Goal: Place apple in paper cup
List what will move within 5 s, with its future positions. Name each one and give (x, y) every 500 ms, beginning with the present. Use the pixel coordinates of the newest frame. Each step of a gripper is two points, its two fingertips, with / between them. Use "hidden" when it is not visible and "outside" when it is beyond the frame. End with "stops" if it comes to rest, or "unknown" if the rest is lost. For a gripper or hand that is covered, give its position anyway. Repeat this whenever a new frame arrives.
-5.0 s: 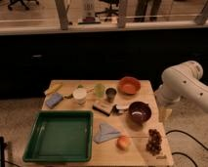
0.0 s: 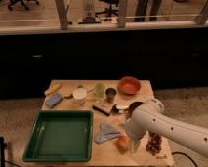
red apple: (124, 143) (123, 143) (123, 143) (123, 143) (123, 143) (123, 142) (123, 141) (124, 139) (125, 135) (127, 131) (128, 128)
robot's right gripper: (131, 153)/(120, 128) (129, 152)/(118, 128) (127, 151)/(117, 127) (125, 150)/(116, 126) (126, 150)/(116, 127) (126, 153)/(116, 130) (127, 151)/(121, 137) (126, 142)/(125, 140) (127, 138)/(127, 137) (128, 133)/(128, 132) (126, 126)/(125, 125)

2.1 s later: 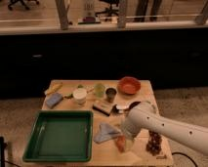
red apple: (123, 143) (123, 142) (123, 141) (124, 138) (126, 134) (127, 131) (127, 127) (122, 121) (117, 115) (112, 109) (107, 103)
robot's right gripper: (126, 151)/(115, 128) (127, 154)/(117, 131) (127, 150)/(121, 137) (126, 141)/(126, 140) (127, 138)/(127, 136) (128, 132)/(128, 130) (124, 125)/(123, 123) (119, 117)/(118, 116) (112, 110)/(112, 109) (108, 103)/(107, 102) (104, 98)/(104, 97)

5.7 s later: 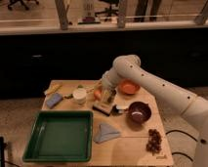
red apple: (99, 95) (96, 94) (94, 93) (91, 92) (88, 91) (85, 91) (83, 90) (82, 90) (83, 90) (83, 89) (82, 87)
robot's right gripper: (98, 93)/(98, 92) (93, 92)/(93, 90) (90, 91)/(90, 90) (87, 91)/(87, 90) (85, 91)/(85, 90) (84, 91)/(83, 90) (82, 90)/(81, 89) (82, 90)/(81, 89) (82, 90)/(81, 89) (82, 88)/(82, 87) (81, 86)/(80, 85)

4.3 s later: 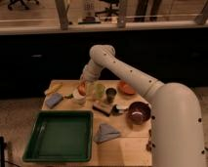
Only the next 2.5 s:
red apple: (83, 90) (82, 88) (81, 86) (79, 85) (79, 83) (80, 91)
robot's right gripper: (82, 89)/(82, 88) (82, 87)/(81, 86) (79, 86)/(79, 85) (81, 91)/(75, 80) (84, 94)/(74, 76) (84, 93)/(75, 76)

